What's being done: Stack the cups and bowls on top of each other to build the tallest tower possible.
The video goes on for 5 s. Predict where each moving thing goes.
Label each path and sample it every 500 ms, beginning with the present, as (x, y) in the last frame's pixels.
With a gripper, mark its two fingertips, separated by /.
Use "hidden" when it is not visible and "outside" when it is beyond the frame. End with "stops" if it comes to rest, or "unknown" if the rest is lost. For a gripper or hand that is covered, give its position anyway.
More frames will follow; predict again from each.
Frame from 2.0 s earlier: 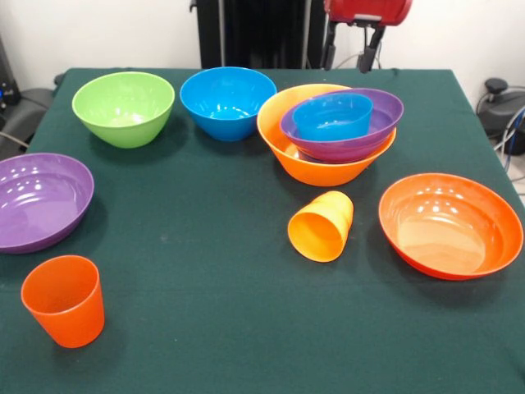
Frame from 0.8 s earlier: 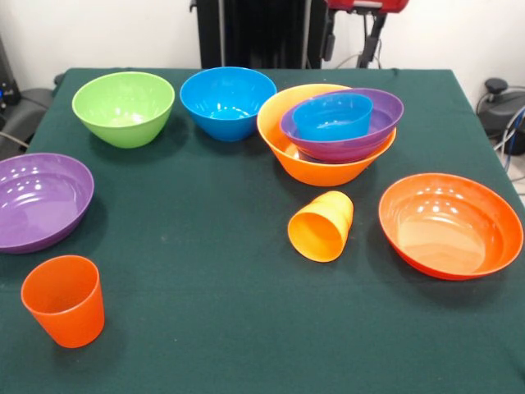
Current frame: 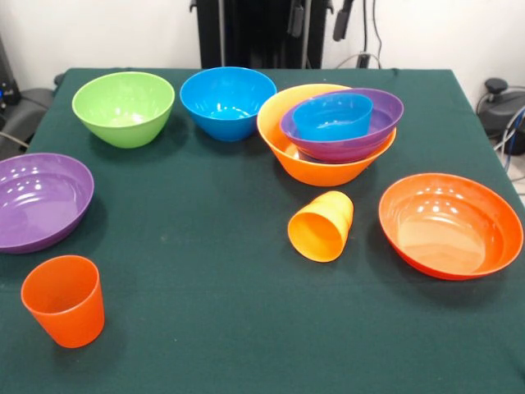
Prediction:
gripper: (340, 39)/(307, 36) (323, 39)/(291, 35) (317, 38)/(286, 36) (285, 35)/(254, 32) (255, 37)/(224, 34) (263, 40)/(231, 38) (264, 41)/(232, 40) (256, 39)/(224, 38) (235, 44)/(204, 42) (231, 52)/(201, 51) (233, 56)/(203, 56)

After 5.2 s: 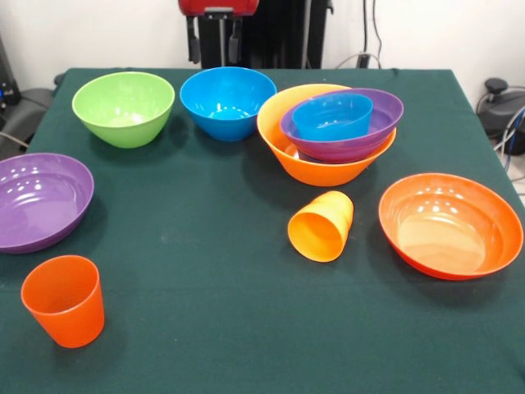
gripper: (233, 59)/(203, 59) (238, 72)/(210, 74) (245, 80)/(218, 83) (234, 66)/(205, 67) (218, 37)/(186, 36) (216, 56)/(185, 56) (201, 70)/(170, 71) (189, 74)/(159, 74) (190, 84)/(159, 85) (185, 99)/(154, 100) (173, 117)/(141, 118)

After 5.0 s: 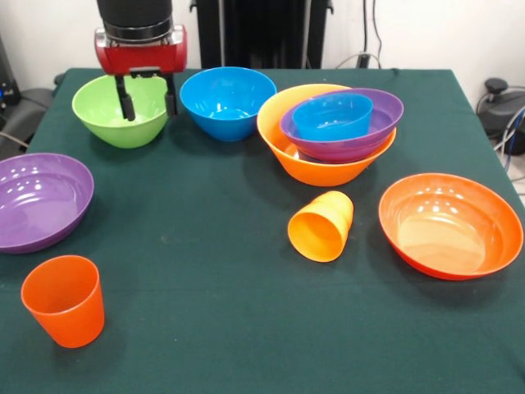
gripper: (171, 117)/(140, 119) (165, 120)/(134, 123) (167, 127)/(137, 130) (181, 136)/(154, 141) (167, 121)/(137, 124) (150, 91)/(116, 92) (152, 90)/(118, 90) (169, 82)/(136, 84) (167, 75)/(135, 76) (165, 75)/(133, 77) (152, 79)/(119, 79)

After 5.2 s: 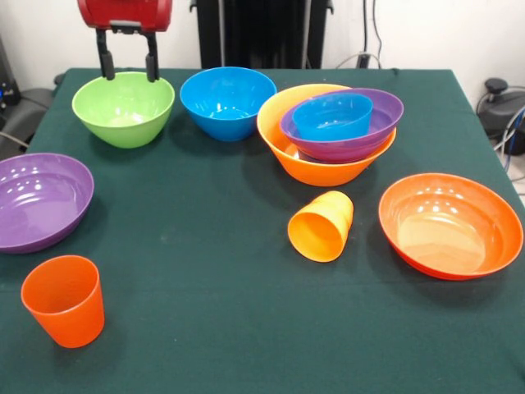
green bowl: (124, 108) (124, 108) (124, 108) (124, 108) (124, 108) (124, 108) (119, 107) (114, 106) (106, 106) (102, 105) (94, 101)
gripper: (151, 81)/(119, 80) (141, 82)/(110, 78) (136, 83)/(106, 79) (144, 90)/(115, 85) (169, 111)/(141, 108) (171, 120)/(146, 117) (169, 122)/(144, 119) (168, 132)/(144, 128) (153, 129)/(147, 128) (149, 126)/(145, 126) (143, 125)/(141, 124)

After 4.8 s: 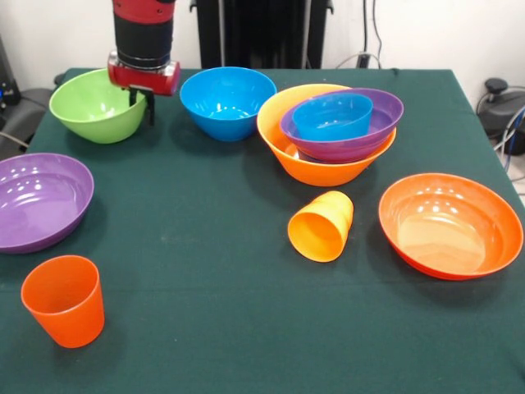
green bowl: (100, 104) (86, 96) (68, 63) (80, 45) (128, 43) (195, 50) (210, 56) (233, 57) (262, 52) (285, 49) (304, 53)
gripper: (147, 126)/(144, 125) (132, 110)/(132, 110) (119, 76)/(119, 76) (129, 56)/(129, 56) (181, 51)/(181, 51) (248, 60)/(248, 60) (259, 67)/(259, 67) (286, 66)/(286, 66) (314, 61)/(314, 61) (336, 58)/(336, 58) (358, 60)/(358, 60)

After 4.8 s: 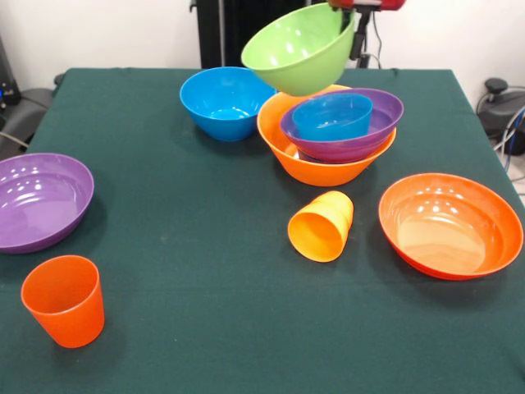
green bowl: (299, 50) (310, 57) (300, 68) (292, 78) (294, 79) (308, 75) (310, 72) (303, 77) (300, 83) (291, 82) (283, 81)
gripper: (352, 59)/(352, 59) (361, 65)/(361, 65) (352, 77)/(352, 77) (341, 87)/(341, 87) (341, 88)/(341, 88) (356, 84)/(356, 84) (360, 80)/(360, 80) (351, 79)/(348, 79) (355, 79)/(328, 76) (346, 78)/(329, 76) (336, 77)/(336, 77)

